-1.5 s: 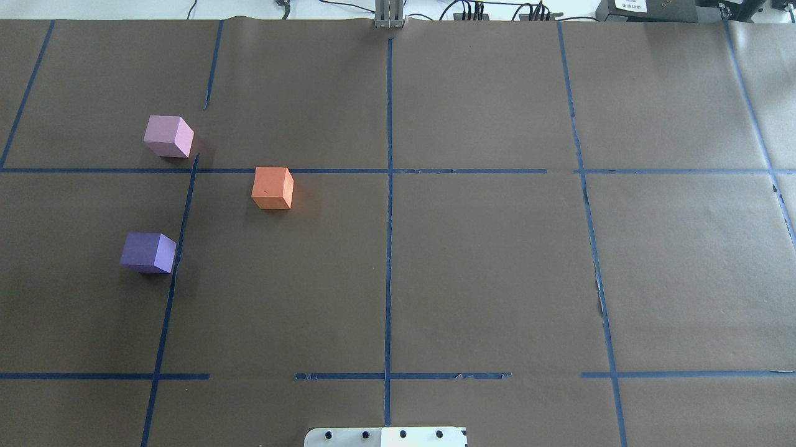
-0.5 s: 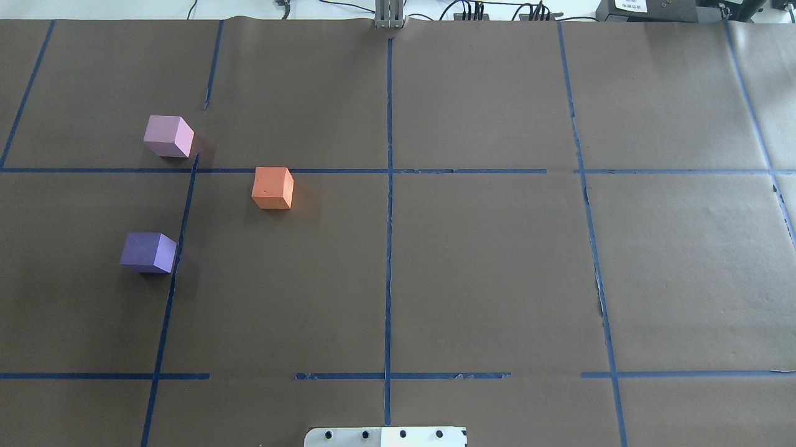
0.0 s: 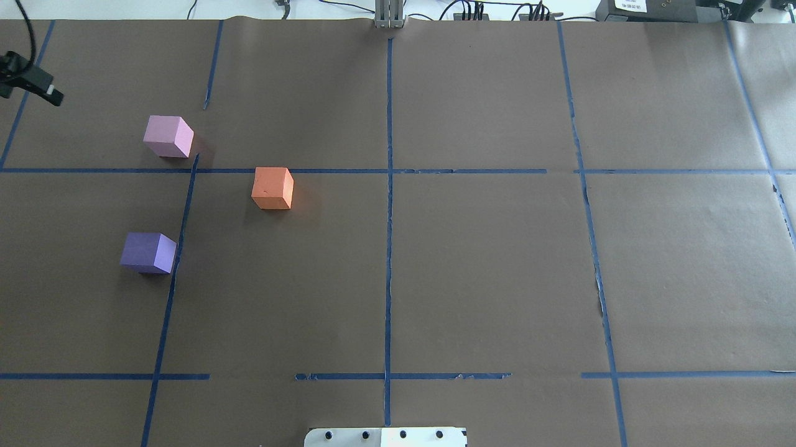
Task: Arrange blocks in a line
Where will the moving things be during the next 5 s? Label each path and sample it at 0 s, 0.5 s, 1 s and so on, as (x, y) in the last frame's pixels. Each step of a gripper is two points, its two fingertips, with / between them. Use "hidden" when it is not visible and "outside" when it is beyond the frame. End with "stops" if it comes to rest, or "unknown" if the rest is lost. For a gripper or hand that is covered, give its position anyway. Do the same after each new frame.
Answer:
orange block: (272, 187) (272, 187) (272, 187) (272, 187) (272, 187) (272, 187) (272, 187) (272, 187) (273, 186) (256, 183) (208, 177)
robot's left gripper: (6, 93)/(54, 101) (156, 119)/(201, 126) (204, 143)/(248, 150) (226, 158)/(270, 163) (240, 175)/(284, 175) (247, 182)/(290, 182) (249, 184)/(292, 183) (251, 189)/(294, 188) (253, 188)/(290, 188) (257, 176)/(284, 175) (225, 152)/(251, 153)

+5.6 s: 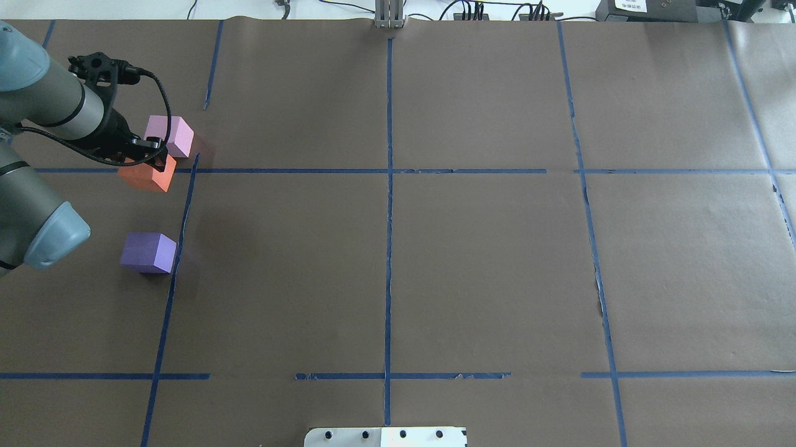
orange block: (147, 170) (142, 181) (151, 186) (156, 185) stops
robot's left gripper: (133, 164)/(160, 167) (131, 181)/(157, 183) (139, 181)/(164, 181) (144, 181)/(168, 180) (144, 183)/(168, 182) (144, 183)/(168, 182) (144, 183)/(168, 182) (146, 185)/(169, 183) (147, 186)/(171, 185) (135, 187)/(178, 185) (136, 184)/(178, 183)

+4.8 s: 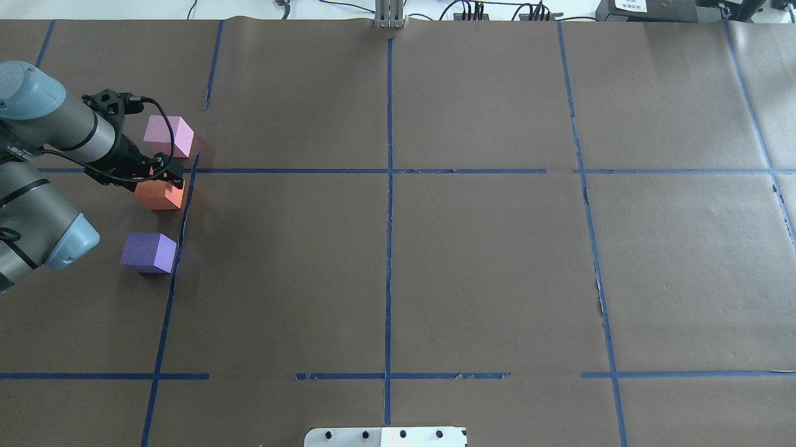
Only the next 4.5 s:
robot's left gripper: (136, 187)/(178, 185) (132, 177)/(176, 175) (106, 152)/(154, 149) (43, 131)/(93, 134) outside outside outside outside outside outside

